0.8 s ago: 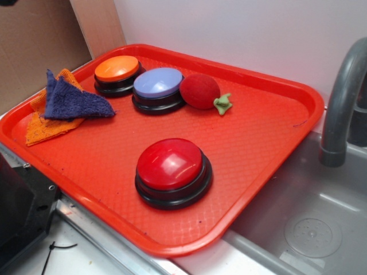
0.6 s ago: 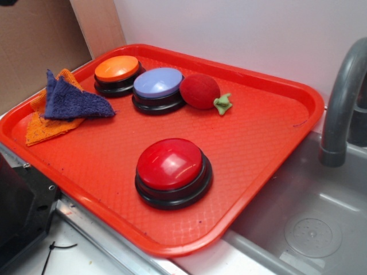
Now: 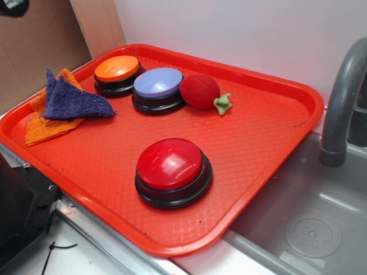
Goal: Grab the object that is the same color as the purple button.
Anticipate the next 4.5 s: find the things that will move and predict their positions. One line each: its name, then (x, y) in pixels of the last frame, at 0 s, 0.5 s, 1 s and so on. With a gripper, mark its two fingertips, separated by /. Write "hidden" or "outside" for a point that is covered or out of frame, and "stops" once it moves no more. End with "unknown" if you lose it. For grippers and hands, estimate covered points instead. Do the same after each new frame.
purple cloth: (73, 102) (73, 102) (73, 102) (73, 102) (75, 103) (77, 105) (79, 105) (79, 100) (78, 91) (77, 82)
robot's right gripper: outside/(25, 12) outside/(41, 26) (16, 66)/(59, 49) (30, 92)/(69, 76) (30, 101)/(69, 87) (42, 112)/(78, 99) (56, 113)/(80, 103) (60, 110)/(75, 105) (63, 95)/(75, 94) (69, 71)/(79, 71)

